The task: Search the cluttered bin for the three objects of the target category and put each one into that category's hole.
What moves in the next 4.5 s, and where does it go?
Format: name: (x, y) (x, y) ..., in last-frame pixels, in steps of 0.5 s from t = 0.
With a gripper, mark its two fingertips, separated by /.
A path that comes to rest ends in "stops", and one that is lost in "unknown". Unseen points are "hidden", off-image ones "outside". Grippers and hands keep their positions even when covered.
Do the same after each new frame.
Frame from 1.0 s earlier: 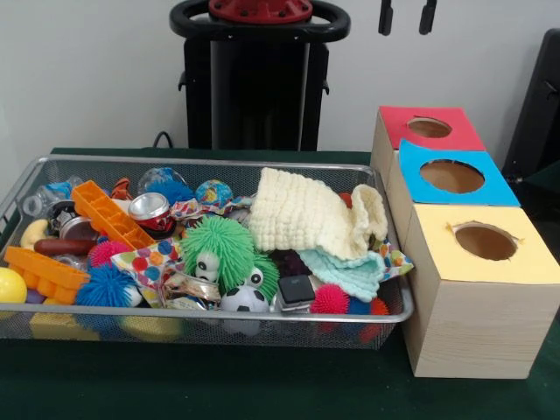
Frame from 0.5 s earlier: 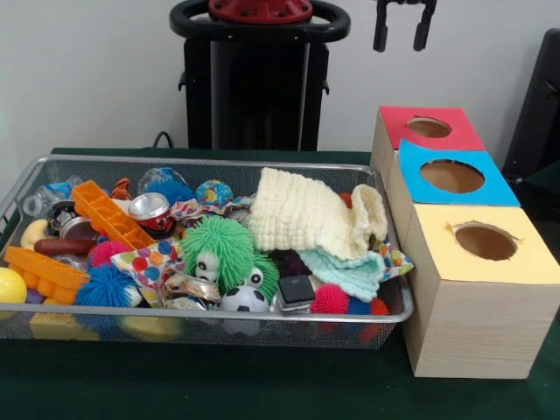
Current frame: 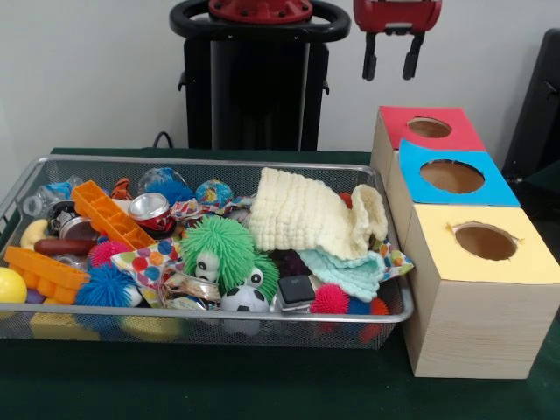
gripper: (397, 77)/(369, 78) (392, 98)/(363, 99) (383, 113)/(354, 113) (341, 132)/(310, 130) (274, 127)/(246, 121) (232, 123)/(207, 117) (228, 117)/(205, 110) (202, 117)/(182, 109) (191, 119)/(174, 112) (176, 132)/(159, 124)

